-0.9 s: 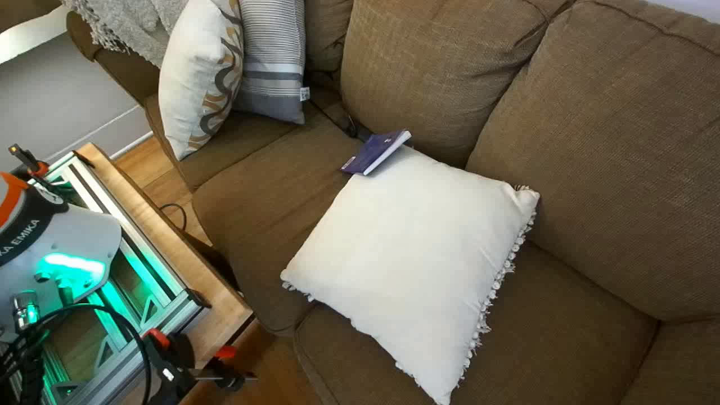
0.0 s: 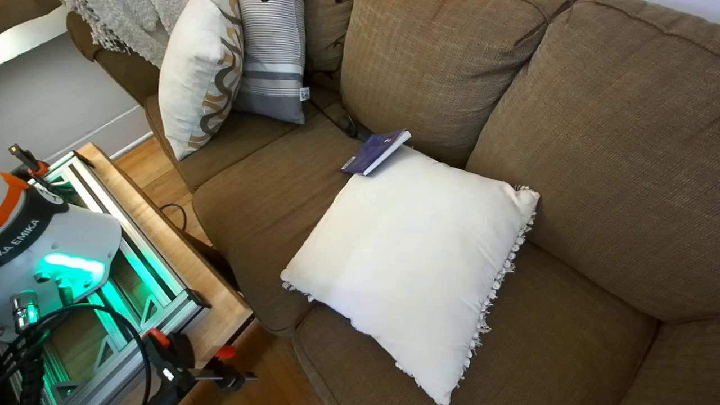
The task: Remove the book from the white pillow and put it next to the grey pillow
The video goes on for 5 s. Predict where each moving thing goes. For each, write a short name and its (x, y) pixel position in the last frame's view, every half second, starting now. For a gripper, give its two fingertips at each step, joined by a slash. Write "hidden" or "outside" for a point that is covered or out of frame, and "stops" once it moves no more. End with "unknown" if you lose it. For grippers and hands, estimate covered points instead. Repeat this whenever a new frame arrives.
purple book: (376, 153) (376, 153) (376, 153) (376, 153) (375, 153) (375, 154) (369, 155) (350, 157) (331, 160) (304, 124) (331, 96)
gripper: (342, 2)/(274, 1) (370, 113)/(313, 89) (370, 100)/(314, 77) (368, 158)/(330, 136) (375, 183)/(343, 161) (392, 169)/(361, 153) (379, 159)/(367, 153) (369, 156)/(366, 154) (339, 146)/(335, 145) (310, 110)/(305, 110) (338, 75)/(334, 77)

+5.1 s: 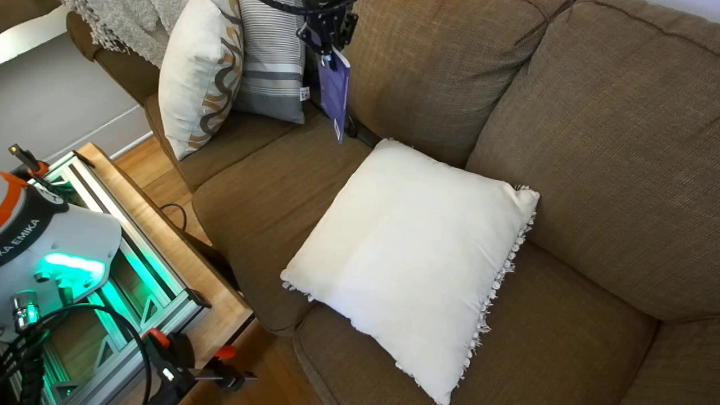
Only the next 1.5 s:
purple book: (334, 92) (326, 79) (334, 87) (323, 86)

